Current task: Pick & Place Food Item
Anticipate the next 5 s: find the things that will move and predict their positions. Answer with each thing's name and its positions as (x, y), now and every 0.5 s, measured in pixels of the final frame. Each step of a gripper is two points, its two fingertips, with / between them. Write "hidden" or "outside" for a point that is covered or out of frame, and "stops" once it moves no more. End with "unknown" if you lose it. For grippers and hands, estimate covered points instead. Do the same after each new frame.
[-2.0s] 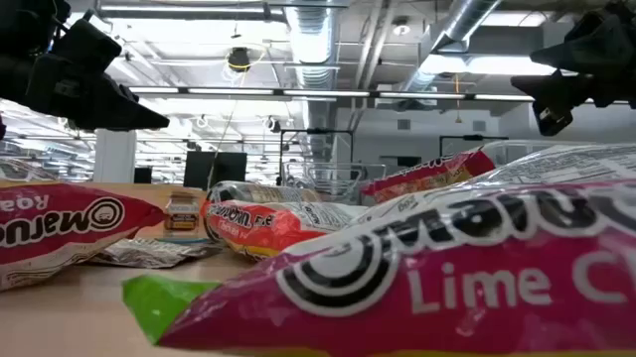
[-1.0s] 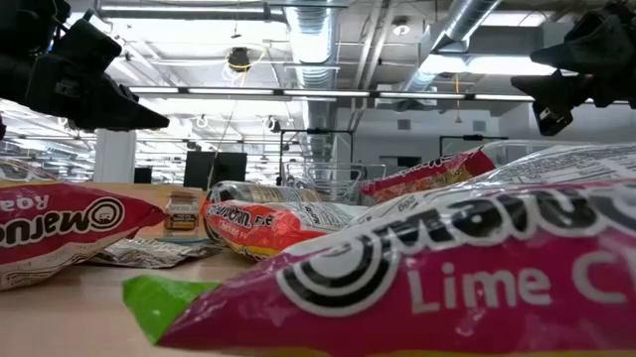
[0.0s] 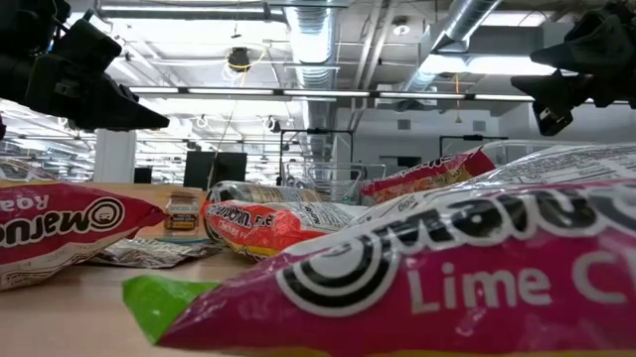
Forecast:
robot's left gripper: (169, 126)/(169, 125) (169, 125)/(169, 124) (179, 81)/(179, 81) (176, 23)/(176, 22) outside outside outside outside outside outside outside
robot's right gripper: (529, 63)/(512, 84) (529, 63)/(512, 84) (517, 58)/(503, 78) (521, 11)/(506, 34) outside/(512, 18) outside/(511, 21) stops

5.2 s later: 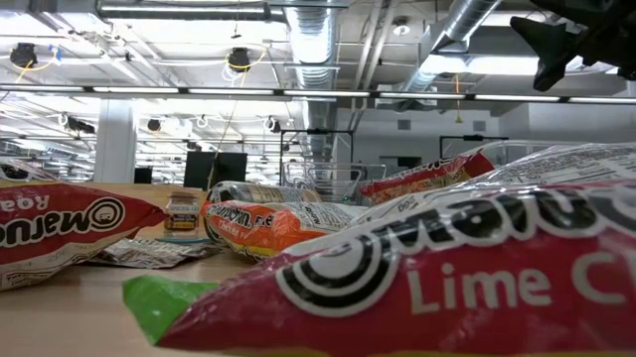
robot's left gripper: (141, 2)/outside (55, 126)/(4, 101) outside outside outside outside outside outside (4, 179)/(4, 179) (46, 164)/(46, 164) (159, 108)/(159, 108)
robot's right gripper: outside/(512, 21) outside/(513, 16) outside/(517, 6) outside stops

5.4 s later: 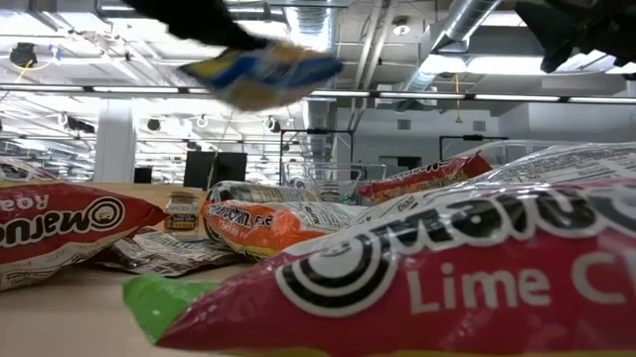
blue ramen packet: (261, 75) (318, 31) (333, 29) (316, 13) (307, 20) (315, 34) (324, 32) (325, 26) (325, 21) stops
robot's left gripper: (267, 46)/(267, 46) (316, 10)/(316, 10) (325, 6)/(325, 6) outside outside (309, 6)/(309, 6) outside outside stops
robot's right gripper: outside/(515, 6) (518, 3)/(509, 20) outside outside outside/(376, 8) (374, 1)/(373, 23) (362, 13)/(361, 36) (356, 5)/(350, 33) (352, 3)/(347, 31) (339, 6)/(334, 33) (338, 16)/(337, 21)

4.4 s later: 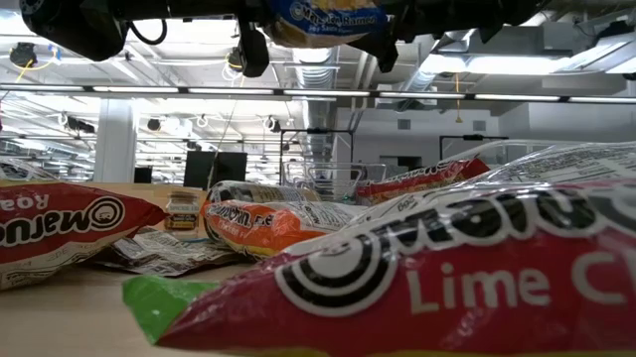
blue ramen packet: (326, 17) (326, 17) (324, 18) (321, 28) (318, 42) (336, 54) (341, 53) (360, 60) (412, 80) (457, 100) (492, 123)
robot's left gripper: outside outside outside outside/(314, 8) outside/(294, 6) outside outside stops
robot's right gripper: (338, 7)/(334, 35) (338, 13)/(336, 24) (337, 18)/(337, 19) (337, 19)/(337, 20) (339, 18)/(339, 19) (356, 9)/(356, 10) (357, 11)/(357, 11) (367, 45)/(368, 45) (417, 57)/(418, 57) (476, 67)/(476, 67) (503, 92)/(503, 92)

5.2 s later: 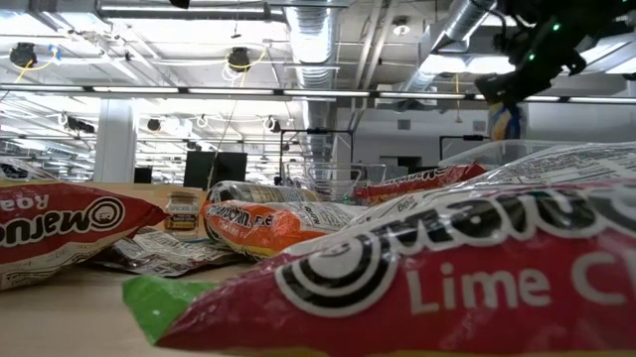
blue ramen packet: (506, 132) (500, 164) hidden hidden hidden hidden hidden hidden hidden hidden hidden
robot's left gripper: outside outside outside outside outside outside outside outside outside outside (245, 22)/(252, 35)
robot's right gripper: (505, 105)/(505, 104) (501, 140)/(502, 140) (502, 146)/(502, 146) (501, 147)/(503, 146) (491, 144)/(500, 141) (483, 142)/(496, 138) (455, 106)/(465, 108) (445, 71)/(444, 78) (446, 59)/(442, 66) (445, 58)/(439, 65) (441, 50)/(436, 58)

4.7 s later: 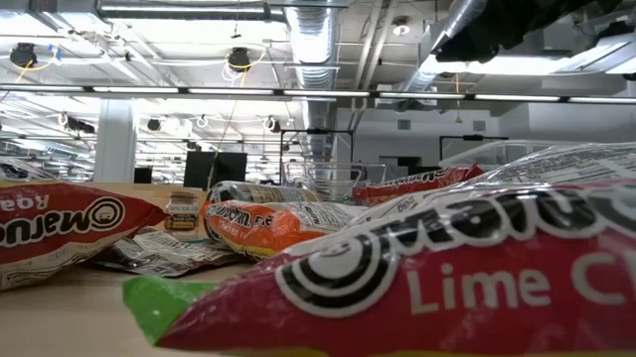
small spice jar: (182, 214) (182, 214) (182, 214) (182, 214) (182, 214) (186, 215) (191, 215) (199, 204) (214, 171) hidden hidden
robot's left gripper: outside (253, 28)/(258, 41) (248, 112)/(247, 117) (246, 60)/(248, 58) (201, 139)/(189, 140) (187, 195)/(178, 205) (195, 208)/(186, 212) (208, 204)/(204, 207) (219, 182)/(218, 185) (208, 97)/(218, 98) (187, 123)/(200, 123)

